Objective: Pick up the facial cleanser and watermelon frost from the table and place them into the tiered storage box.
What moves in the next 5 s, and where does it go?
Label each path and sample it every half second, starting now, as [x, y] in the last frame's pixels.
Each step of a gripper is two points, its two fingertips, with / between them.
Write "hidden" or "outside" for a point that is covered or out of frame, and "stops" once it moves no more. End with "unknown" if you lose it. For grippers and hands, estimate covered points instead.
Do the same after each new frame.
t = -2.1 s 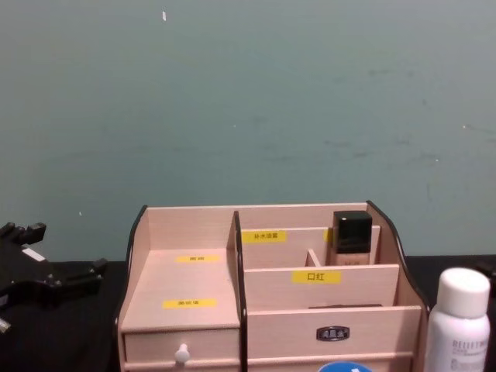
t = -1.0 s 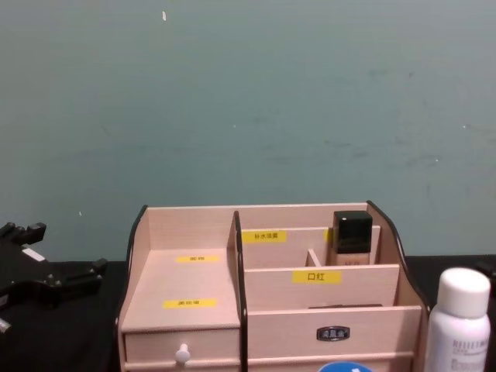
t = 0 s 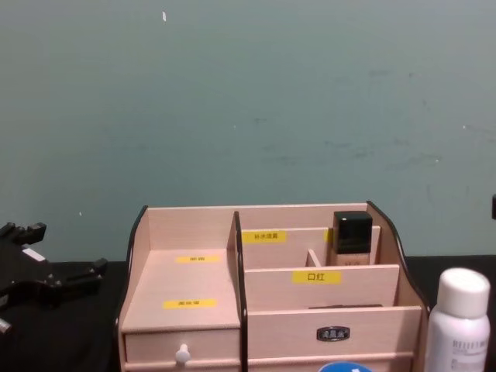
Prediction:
white spray bottle: [456, 355] [456, 355] [456, 355] [456, 355] [456, 355] [455, 355] [454, 355] [456, 354] [457, 353] [457, 336] [455, 296]
robot's right gripper: outside outside [486, 331]/outside [476, 360]/outside [447, 344]/outside [428, 338]/[476, 306] [419, 339]/[466, 307] [422, 336]/[462, 309] [428, 331]/[457, 312] [430, 321]/[459, 302] [426, 274]/[456, 252]

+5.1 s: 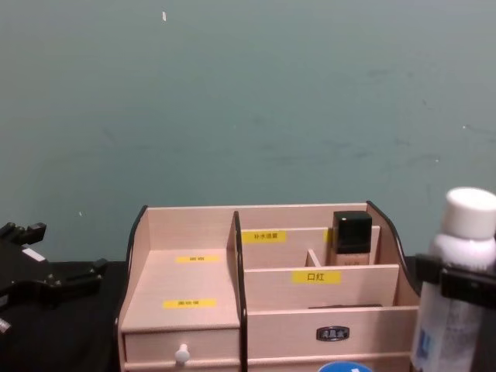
white spray bottle: [455, 288] [411, 255] [362, 226] [330, 194] [308, 183] [297, 185] [291, 191] [289, 205] [290, 222] [291, 233] [290, 237]
robot's right gripper: [422, 265]/[452, 243] [373, 236]/[403, 213] [325, 209]/[356, 190] [301, 174]/[332, 159] [278, 164]/[309, 151] [271, 168]/[301, 154] [265, 175]/[294, 161] [264, 188]/[293, 175] [267, 209]/[295, 196] [266, 220]/[294, 206] [261, 222]/[300, 202]

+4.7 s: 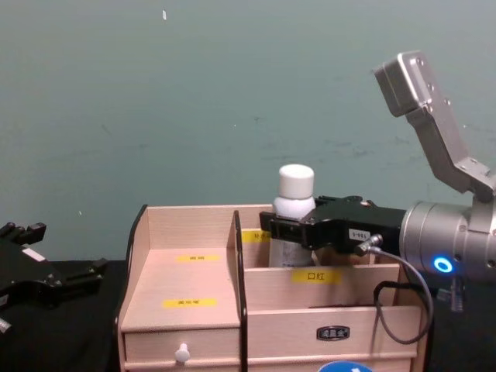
robot's right gripper: [266, 220]/[295, 205] [258, 222]/[304, 200] [267, 205]/[314, 178] [286, 192]/[337, 161] [311, 263]/[368, 220] [347, 343]/[410, 292] outside/[426, 341] outside/[421, 368] outside/[404, 370] outside/[388, 369] outside/[380, 368]

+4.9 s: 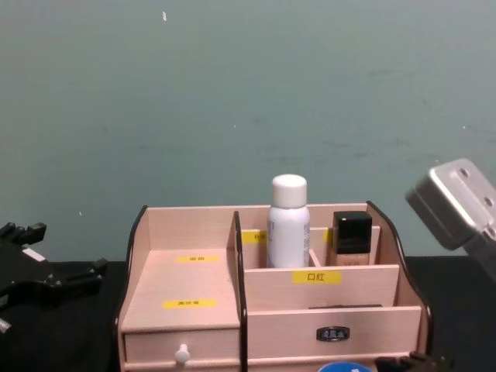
clear jar with blue lid: [343, 370] [343, 370] [343, 370] [342, 370] [341, 370] [341, 370] [337, 370] [317, 370] [259, 334] [217, 293] [202, 269]
robot's right gripper: outside/[382, 369] outside/[371, 367] outside/[368, 370] outside outside outside outside/[355, 369] outside/[337, 345] [225, 326]/[274, 296] [176, 275]/[228, 250] [169, 257]/[219, 235]

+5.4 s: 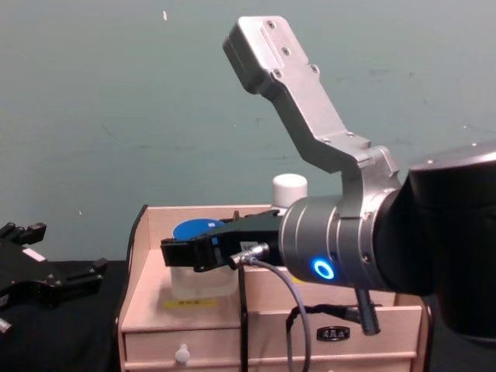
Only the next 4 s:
clear jar with blue lid: [202, 260] [201, 265] [200, 270] stops
robot's right gripper: [172, 248]/[222, 228] [173, 252]/[221, 234] [170, 255]/[218, 236] [164, 250]/[229, 226] [178, 202]/[245, 179] [283, 151]/[351, 131] [390, 168]/[457, 150] [413, 192]/[478, 178] [412, 209]/[475, 196]

